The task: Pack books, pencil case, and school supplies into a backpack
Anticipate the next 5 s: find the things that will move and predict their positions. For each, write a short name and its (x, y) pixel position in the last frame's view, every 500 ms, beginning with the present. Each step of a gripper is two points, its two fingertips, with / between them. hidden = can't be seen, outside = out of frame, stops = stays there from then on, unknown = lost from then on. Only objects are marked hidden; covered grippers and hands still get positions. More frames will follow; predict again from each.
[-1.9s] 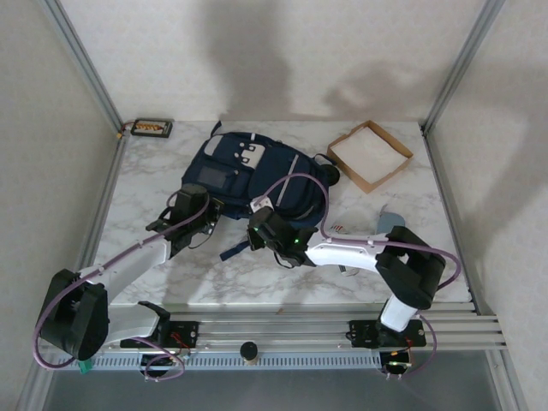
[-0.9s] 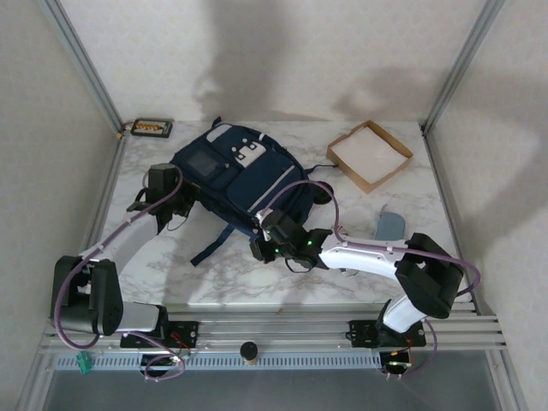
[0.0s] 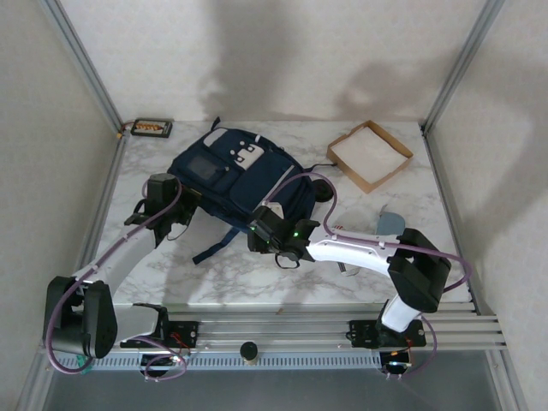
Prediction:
left gripper: (201, 194)/(200, 198) (201, 194)/(200, 198) (201, 194)/(200, 198) (202, 195)/(200, 199) (203, 197)/(200, 200) (203, 197)/(200, 201) (201, 197)/(199, 201) (197, 193)/(194, 199) (218, 205)/(209, 224) (241, 227)/(235, 243) (236, 227)/(233, 234)
right gripper: (248, 229)/(252, 231) (256, 236)/(259, 238) (253, 229)/(256, 231) (256, 229)/(259, 231) (259, 229)/(262, 230) (258, 232)/(262, 234) (259, 236)/(262, 238) (266, 232)/(269, 233) stops

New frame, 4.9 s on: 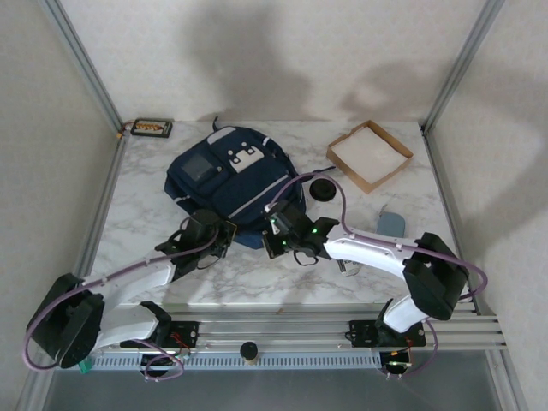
navy blue backpack: (235, 186) (229, 187) (224, 187) (222, 187) (220, 187) (217, 188) (216, 188) (215, 188) (216, 190) stops
left gripper: (236, 226)/(234, 233) (234, 231)/(231, 237) (231, 235)/(229, 241) (232, 233)/(229, 243) (219, 231)/(217, 242) (195, 233)/(195, 239) (182, 229)/(183, 234) (171, 222)/(172, 228) (176, 209)/(175, 219) (225, 199)/(213, 218) (226, 196)/(216, 212)
right gripper: (262, 232)/(265, 234) (261, 232)/(264, 233) (259, 231)/(263, 233) (258, 232)/(262, 233) (260, 223)/(264, 225) (264, 208)/(268, 211) (270, 198)/(273, 202) (269, 191)/(271, 196) (268, 179)/(269, 189) (257, 163)/(259, 169) (260, 177)/(262, 183)

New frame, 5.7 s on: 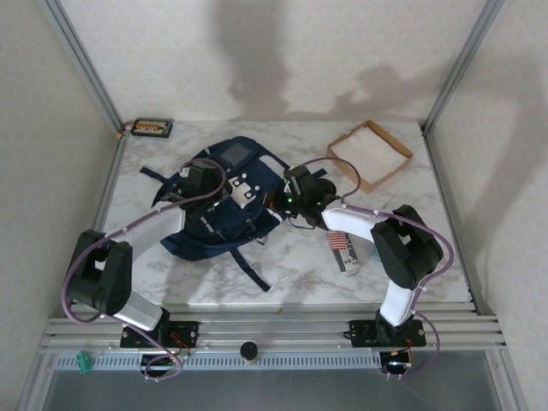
navy blue backpack: (220, 198) (219, 197) (218, 195) (218, 195) (218, 196) (219, 196) (220, 195) (221, 195) (219, 195) (220, 195) (231, 190)
left gripper: (228, 192)/(219, 203) (241, 204)/(230, 225) (254, 217)/(250, 227) (259, 212)/(256, 217) (262, 207)/(258, 215) (263, 205)/(258, 216) (257, 208)/(252, 220) (229, 223)/(227, 228) (234, 223)/(232, 228) (232, 225)/(230, 230) (225, 226)/(222, 231)
right gripper: (265, 198)/(266, 202) (254, 202)/(256, 207) (253, 204)/(255, 209) (257, 200)/(260, 204) (262, 198)/(264, 202) (265, 196)/(267, 200) (270, 188)/(275, 194) (276, 169)/(288, 184) (244, 200)/(259, 215) (242, 205)/(251, 215) (257, 192)/(262, 199)

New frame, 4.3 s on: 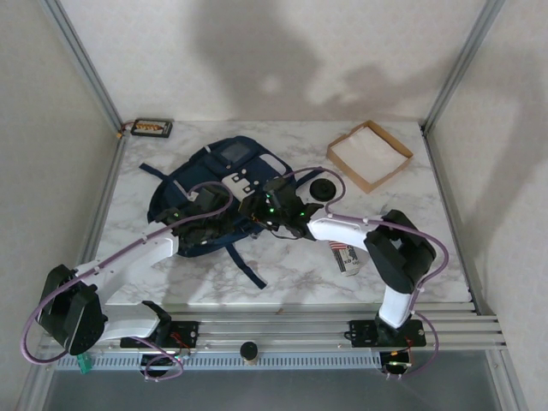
navy blue backpack: (219, 195) (220, 193) (247, 185) (253, 183) (254, 183) (254, 183) (253, 189) (258, 198) (263, 203) (264, 202) (266, 198)
left gripper: (234, 223)/(232, 228) (229, 228)/(226, 233) (219, 223)/(217, 229) (223, 217)/(220, 222) (223, 217)/(220, 222) (222, 218)/(220, 223) (214, 215)/(211, 220) (201, 209)/(198, 214) (207, 201)/(201, 216) (238, 200)/(229, 225) (256, 201)/(248, 224)
right gripper: (241, 207)/(253, 221) (243, 201)/(247, 205) (277, 179)/(286, 188) (269, 183)/(280, 195) (242, 212)/(250, 223) (234, 216)/(238, 223) (241, 210)/(245, 214) (265, 201)/(267, 205) (281, 193)/(283, 198) stops

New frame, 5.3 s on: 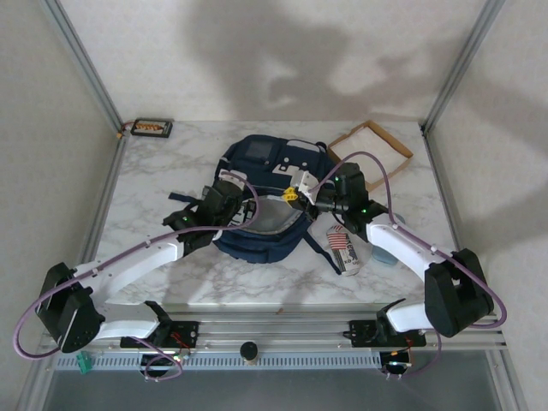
light blue pencil case: (388, 237) (388, 237) (388, 237) (388, 237) (388, 237) (388, 237) (387, 236) (366, 204) (313, 198) (284, 206) (279, 202)
left gripper: (258, 199)/(248, 221) (274, 187)/(265, 209) (271, 188)/(265, 199) (274, 189)/(270, 196) (277, 190)/(274, 194) (276, 193)/(273, 197) (274, 195)/(271, 199) (270, 193)/(267, 197) (268, 191)/(264, 195) stops
right gripper: (283, 195)/(284, 199) (287, 193)/(289, 199) (296, 191)/(300, 208) (307, 180)/(311, 194) (321, 179)/(329, 191) (346, 214)/(372, 236) (363, 236)/(396, 261) (347, 218)/(370, 231) (295, 211)/(315, 222) (275, 207)/(294, 222) (281, 197)/(296, 211)

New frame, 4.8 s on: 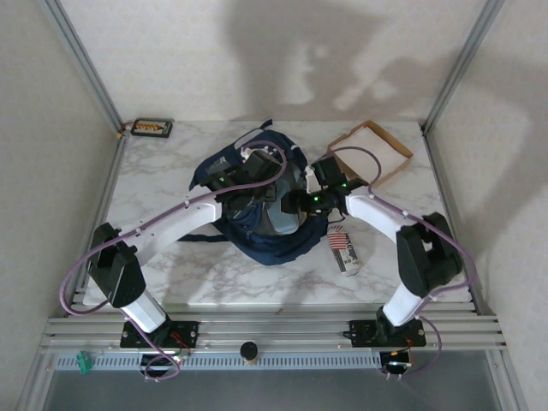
navy blue backpack: (259, 196) (259, 195) (258, 194) (256, 194) (254, 193) (254, 193) (254, 193) (256, 193) (255, 190) (255, 186) (254, 183)
left gripper: (267, 190)/(264, 194) (268, 186)/(265, 190) (268, 184)/(265, 188) (269, 182)/(265, 187) (269, 181)/(265, 185) (269, 181)/(265, 185) (283, 176)/(279, 193) (244, 186)/(248, 203) (242, 192)/(243, 210) (239, 199)/(237, 217) (237, 205)/(231, 223)
right gripper: (282, 199)/(298, 216) (281, 193)/(292, 205) (277, 194)/(288, 206) (274, 196)/(283, 207) (271, 198)/(279, 209) (269, 198)/(277, 208) (294, 189)/(296, 199) (270, 203)/(272, 215) (265, 208)/(268, 218) (260, 212)/(263, 222) (255, 217)/(259, 225)

